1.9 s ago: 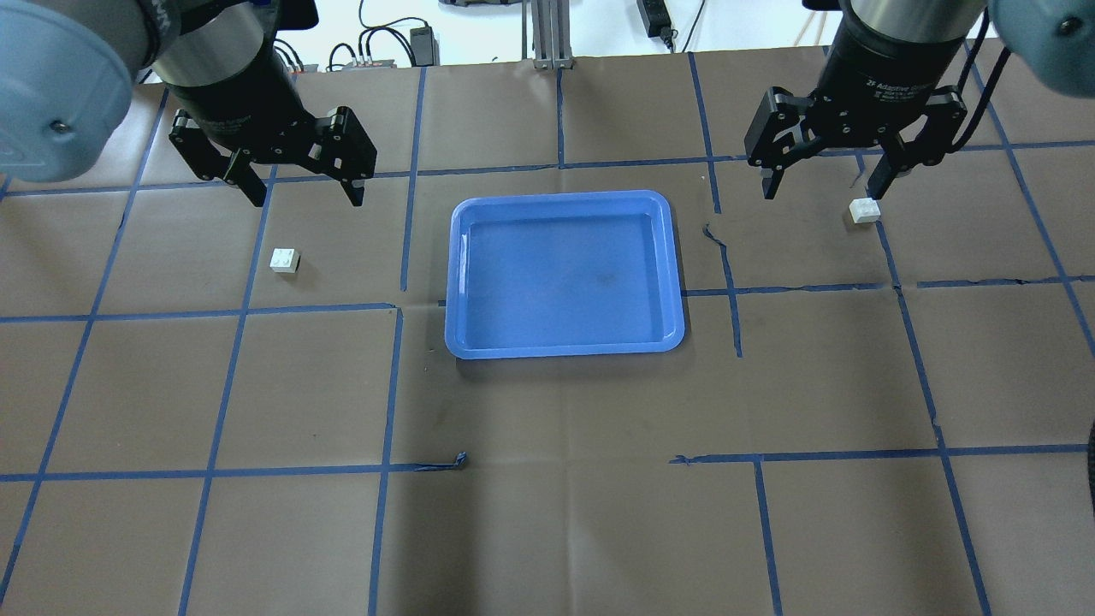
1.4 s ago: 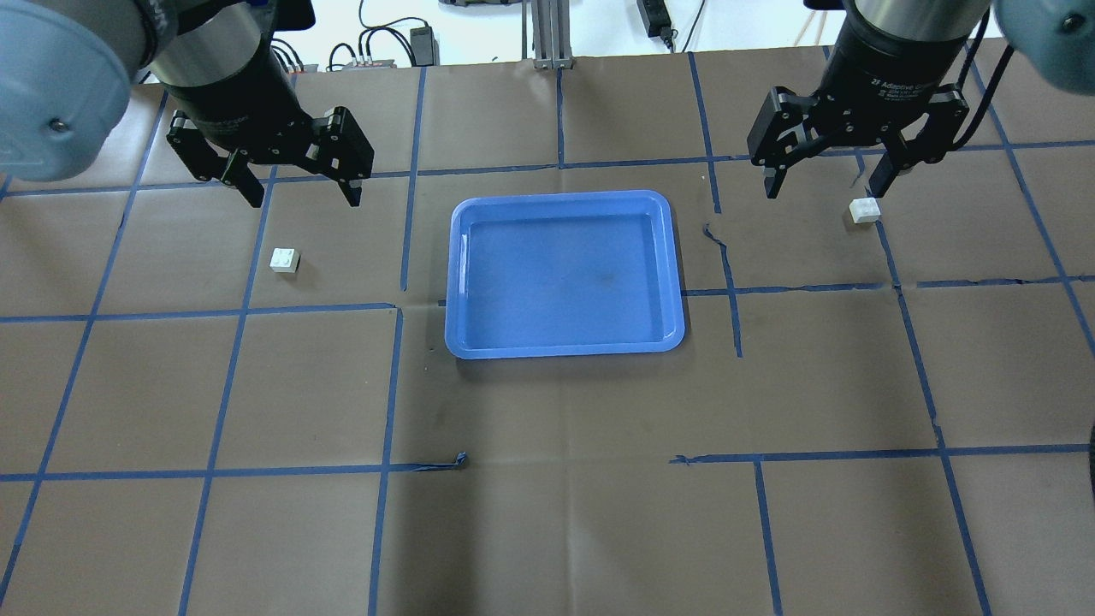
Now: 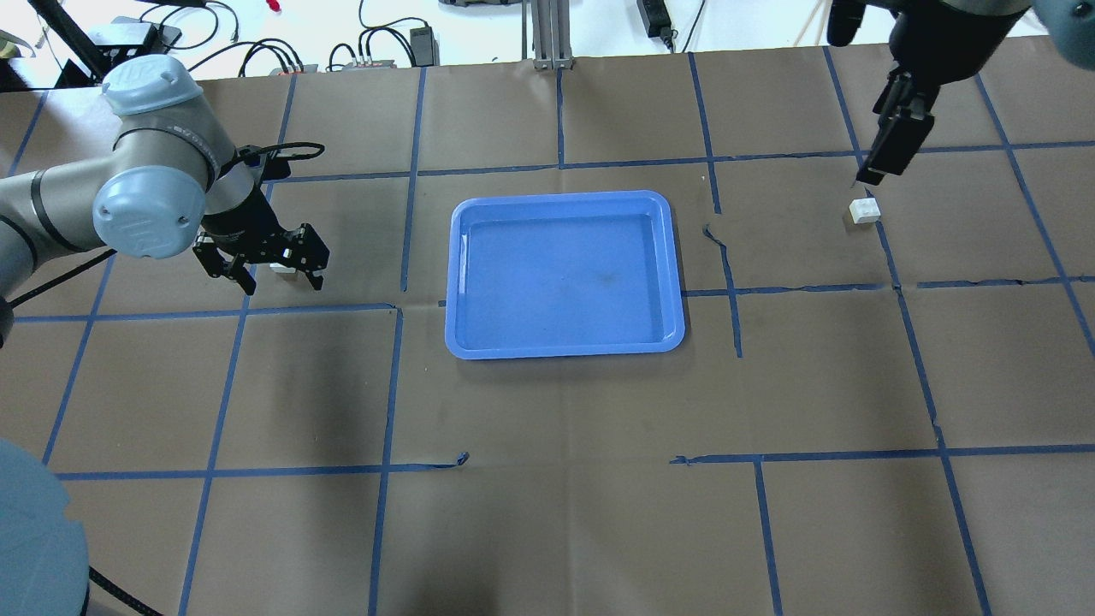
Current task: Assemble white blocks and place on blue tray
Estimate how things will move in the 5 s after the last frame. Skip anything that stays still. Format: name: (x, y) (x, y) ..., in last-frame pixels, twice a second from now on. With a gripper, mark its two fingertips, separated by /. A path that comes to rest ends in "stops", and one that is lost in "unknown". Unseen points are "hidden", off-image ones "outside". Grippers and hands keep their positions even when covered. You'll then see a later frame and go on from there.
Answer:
small white block: (284, 260) (284, 260) (284, 260) (284, 260) (309, 244) hidden hidden hidden (553, 286) stops
small white block: (864, 210) (864, 210) (864, 210) (864, 210) (864, 210) (864, 210) (864, 210) (864, 210) (866, 214) (879, 193) (880, 179)
robot's left gripper: (258, 289)/(319, 284) (246, 266)/(302, 264) (255, 260)/(305, 259) (272, 262)/(296, 262) (291, 248)/(312, 250) (407, 237)/(427, 245) (490, 260)/(508, 273) (516, 273)/(528, 290) (543, 281)/(547, 301) (552, 266)/(553, 287) (548, 271)/(549, 291)
robot's right gripper: (867, 178)/(883, 116) (961, 139)/(937, 79) (963, 121)/(937, 66) (937, 155)/(917, 104) (904, 195)/(885, 148) (876, 227)/(857, 180) (874, 236)/(854, 190) (883, 241)/(863, 197) (875, 228)/(866, 207) (886, 206)/(879, 187) (892, 184)/(885, 165)

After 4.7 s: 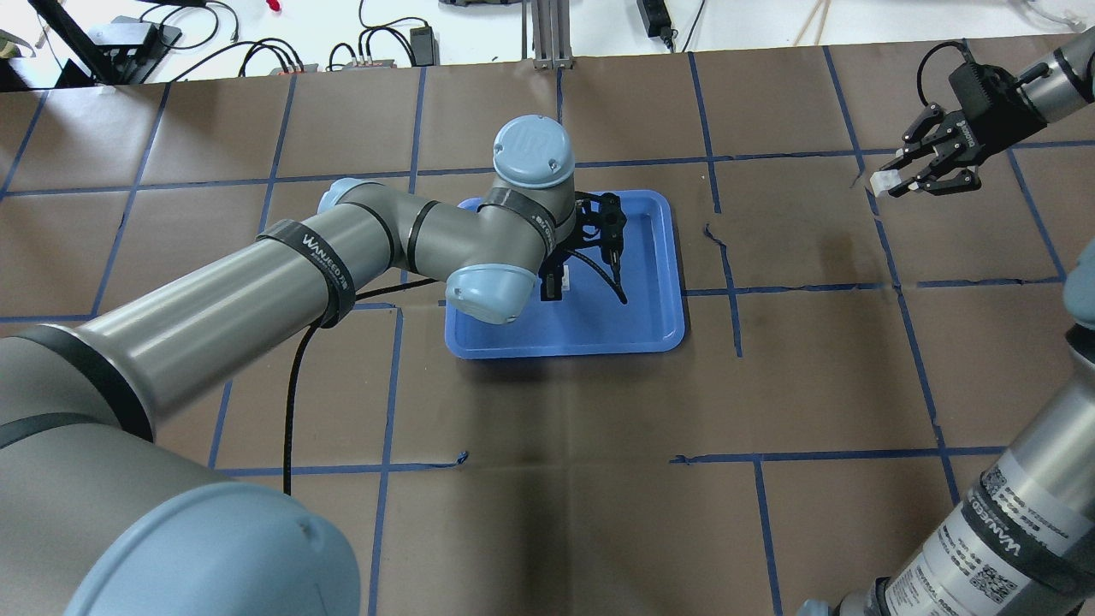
small white block: (885, 181) (878, 178) (837, 205) (780, 218) (733, 223) (640, 246) (584, 266) (583, 276) stops
robot's left gripper: (552, 266)/(553, 287) (546, 274)/(547, 295) (545, 264)/(547, 304) (514, 237)/(519, 296) (444, 227)/(452, 298) (378, 220)/(420, 288) (323, 192)/(411, 209) (279, 182)/(372, 182) (221, 175)/(317, 168) (212, 176)/(308, 168) (207, 174)/(304, 164)
robot's right gripper: (892, 193)/(885, 175) (886, 190)/(879, 170) (842, 217)/(837, 196) (786, 232)/(782, 211) (685, 240)/(683, 219) (600, 259)/(600, 238) (586, 280)/(587, 259) (586, 289)/(587, 268) stops

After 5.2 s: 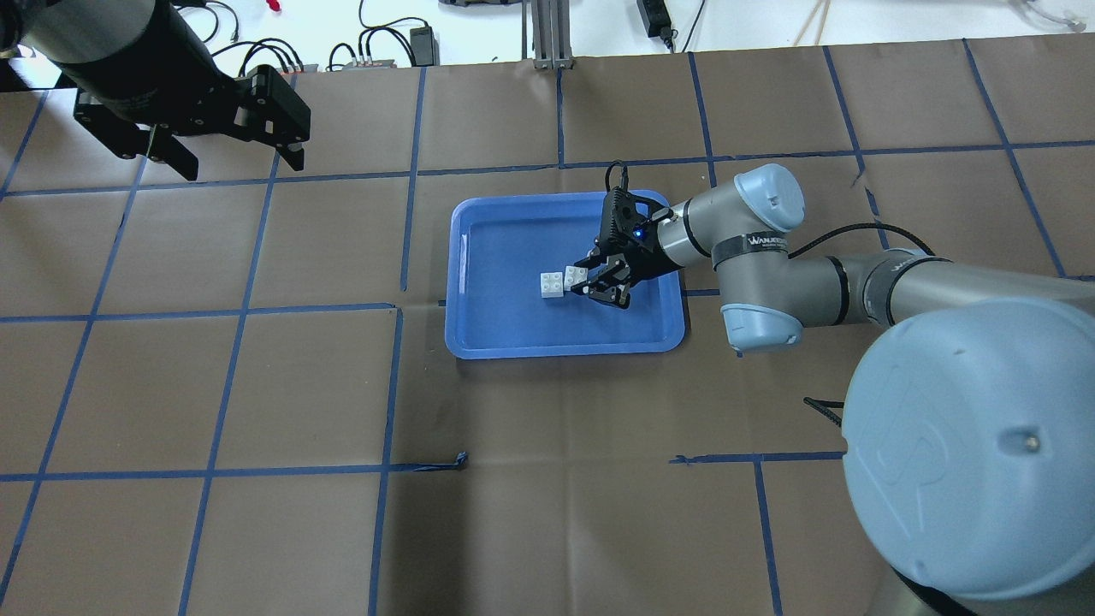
robot's right gripper: (576, 290)/(579, 270) (568, 296)/(570, 276) (568, 298)/(570, 278) (567, 298)/(570, 278) (566, 301)/(569, 276) (566, 300)/(569, 274) (567, 300)/(571, 265) (568, 275)/(586, 228) (601, 247)/(632, 209) (665, 219)/(721, 196) (753, 178)/(836, 171)

